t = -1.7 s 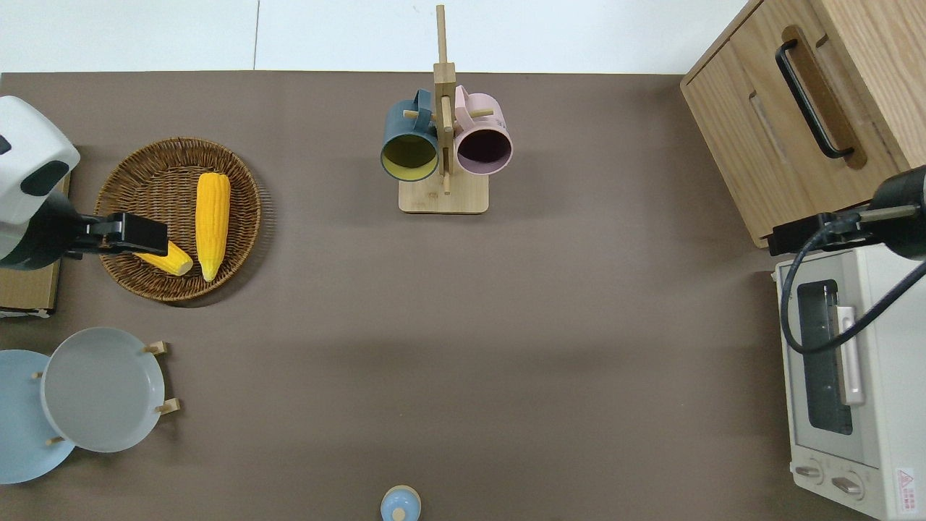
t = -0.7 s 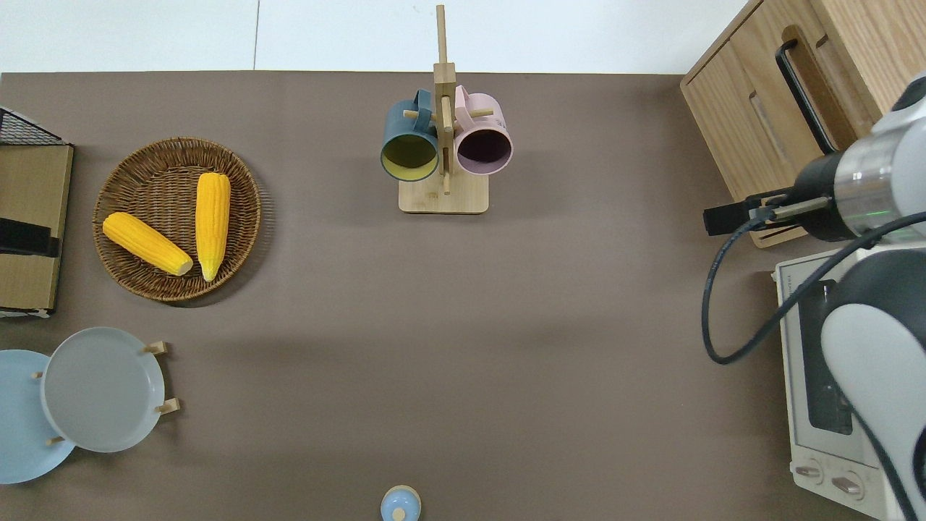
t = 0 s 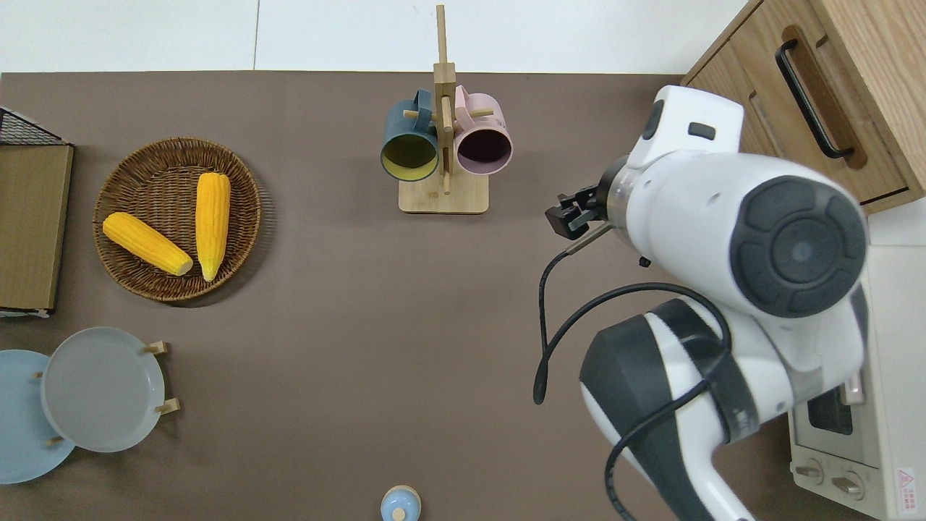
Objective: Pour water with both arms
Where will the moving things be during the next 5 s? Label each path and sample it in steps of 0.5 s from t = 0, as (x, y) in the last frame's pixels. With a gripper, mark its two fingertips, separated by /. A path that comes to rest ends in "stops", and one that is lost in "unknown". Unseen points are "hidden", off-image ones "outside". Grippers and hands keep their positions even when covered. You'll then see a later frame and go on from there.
right gripper: (561, 232)/(550, 213) (540, 220)/(524, 201) (515, 208)/(500, 192) (499, 200)/(486, 184) (494, 191)/(481, 175) (493, 183)/(479, 167) (493, 179)/(479, 163) stops

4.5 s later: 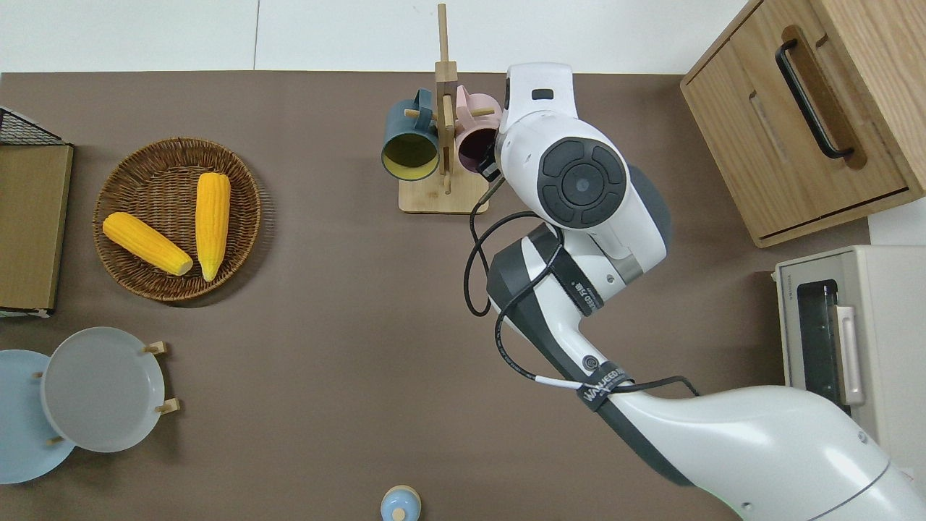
pink mug: (483, 133) (483, 133) (485, 137) (485, 137) (485, 137) (485, 136) (487, 133) (492, 130) (501, 128) (511, 126) (538, 126)
right gripper: (489, 175)/(482, 165) (489, 174)/(482, 164) (495, 174)/(488, 164) (495, 174)/(488, 164) (495, 174)/(488, 164) (495, 173)/(488, 162) (497, 168)/(490, 158) (503, 164)/(495, 154) (512, 162)/(505, 152) (523, 161)/(516, 151) (551, 159)/(544, 149)

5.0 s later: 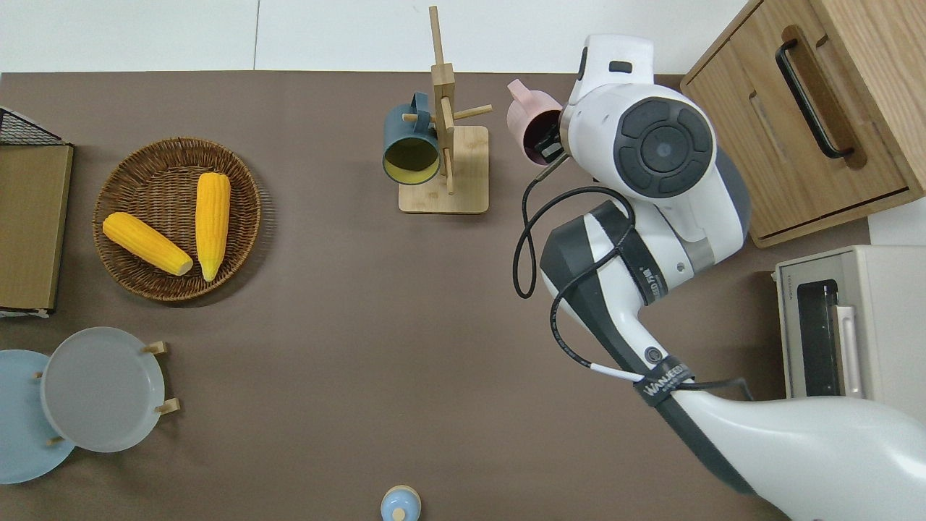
pink mug: (538, 126) (603, 160) (607, 205) (561, 233) (481, 248) (403, 263) (360, 275) (333, 292) (298, 317) (294, 318) (288, 316)
white bottle with metal end: hidden hidden (7, 256) (13, 268) (41, 270) (82, 259) (114, 261) (132, 268) (171, 297) (175, 308) (175, 308)
left gripper: outside outside outside (25, 258)/(6, 294) (66, 262)/(47, 297) (136, 268)/(117, 301) (168, 269)/(149, 302) (183, 277)/(164, 308) (216, 307)/(199, 334) (218, 318)/(201, 344) (218, 318)/(201, 344)
right gripper: (551, 159)/(544, 149) (622, 185)/(615, 173) (632, 213)/(621, 209) (586, 228)/(574, 230) (501, 236)/(490, 241) (420, 244)/(410, 251) (376, 257)/(365, 264) (346, 274)/(336, 281) (308, 300)/(298, 307) (304, 304)/(294, 311) (299, 301)/(289, 308)

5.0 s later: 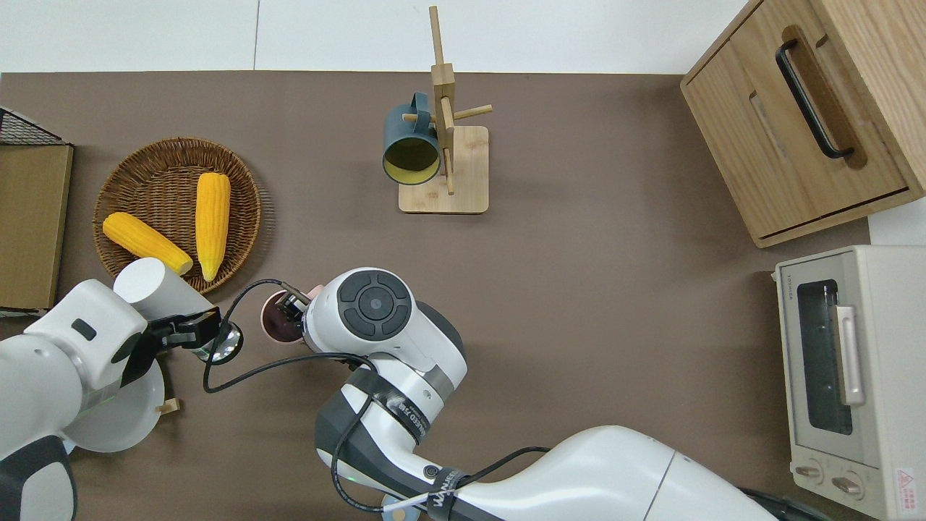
white bottle with metal end: (175, 308) (175, 308) (176, 308) (181, 310) (211, 321) (234, 367) (246, 382) (262, 385) (273, 379) (273, 378) (269, 370)
left gripper: (218, 318)/(201, 344) (218, 316)/(201, 343) (219, 316)/(203, 343) (224, 318)/(208, 344) (252, 330)/(236, 355) (275, 379)/(256, 399) (285, 395)/(266, 412) (301, 400)/(274, 412) (310, 391)/(281, 404) (307, 388)/(275, 396) (307, 376)/(275, 385)
right gripper: (299, 301)/(289, 308) (321, 298)/(308, 303) (342, 292)/(329, 299) (412, 268)/(409, 287) (503, 247)/(506, 268) (714, 242)/(717, 262) (742, 234)/(744, 256) (765, 228)/(767, 248) stops

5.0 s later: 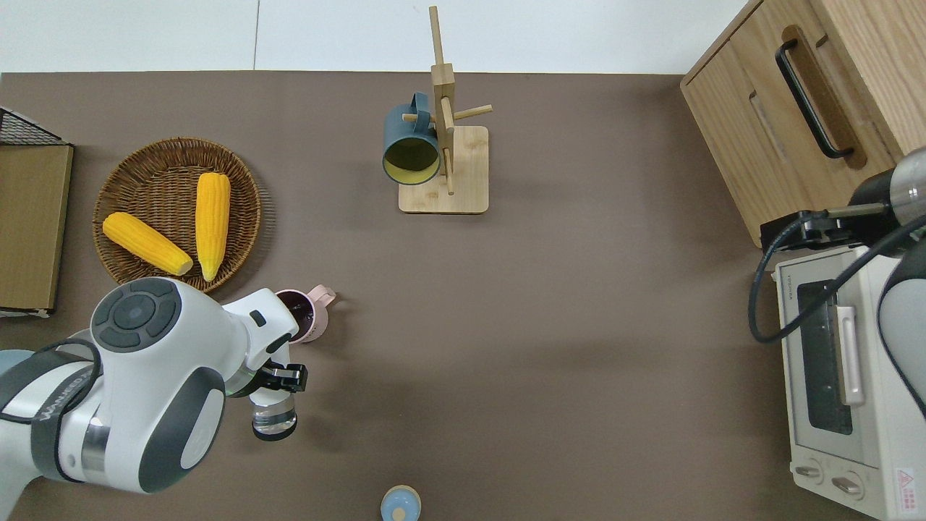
white bottle with metal end: (269, 370) (268, 372) (268, 372) (268, 373) (268, 373) (267, 374) (267, 375) (269, 375) (269, 375) (269, 376) (274, 390)
left gripper: (307, 376)/(275, 385) (305, 378)/(273, 387) (305, 379)/(273, 388) (306, 379)/(274, 388) (307, 379)/(275, 388) (306, 379)/(275, 388) (306, 381)/(274, 389) (308, 381)/(276, 389) (308, 381)/(276, 389) (307, 382)/(275, 390) (308, 398)/(276, 407)

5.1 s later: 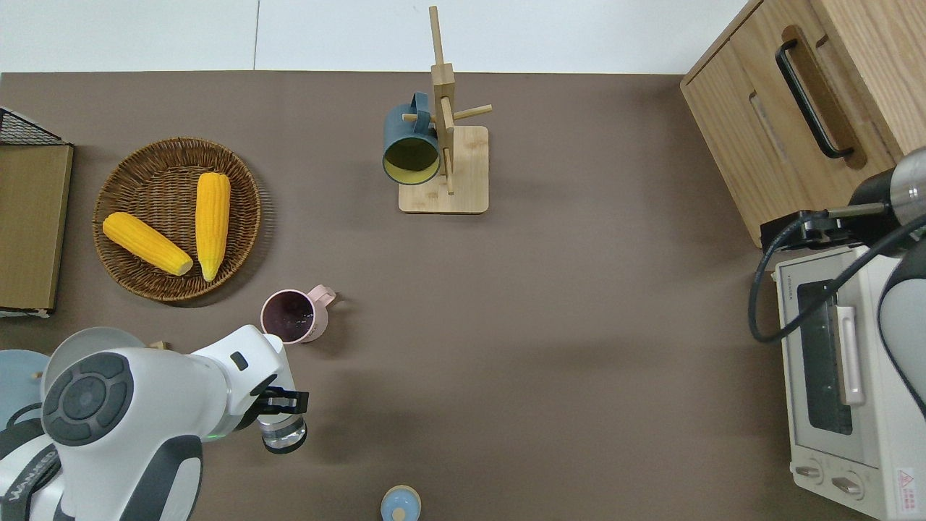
white bottle with metal end: (275, 392) (267, 396) (237, 386) (166, 345) (95, 304) (38, 271) hidden hidden hidden hidden hidden
left gripper: (308, 401)/(276, 410) (301, 407)/(272, 419) (273, 394)/(249, 411) (199, 345)/(178, 368) (125, 295)/(106, 325) (65, 256)/(49, 291) outside outside outside outside outside

